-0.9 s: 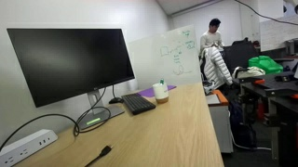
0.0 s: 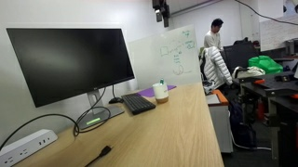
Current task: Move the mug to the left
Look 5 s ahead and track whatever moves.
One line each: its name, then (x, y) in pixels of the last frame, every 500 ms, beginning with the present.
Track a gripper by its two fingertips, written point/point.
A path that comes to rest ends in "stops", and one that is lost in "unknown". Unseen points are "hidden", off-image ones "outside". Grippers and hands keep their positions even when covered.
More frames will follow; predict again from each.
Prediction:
white mug with cork base: (161, 93) (161, 93) (161, 93) (161, 93) (161, 93) (161, 93) (161, 93) (159, 92) (161, 87) (169, 90) (176, 99)
gripper: (166, 27)/(159, 21) (165, 54)/(159, 55) (164, 53)/(158, 54) (162, 69)/(155, 71) (160, 81)/(154, 85) (160, 87)/(155, 92) (158, 92)/(157, 93) (157, 92)/(156, 93) (156, 86)/(156, 86) (168, 88)/(167, 89) (176, 99)/(176, 100)

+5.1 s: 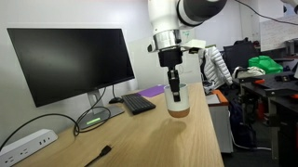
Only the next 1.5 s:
white mug with cork base: (177, 101) (179, 104) (175, 111) (176, 110)
gripper: (177, 100)/(177, 101) (179, 103)/(179, 104) (176, 106)/(176, 108) (171, 85)/(172, 90)

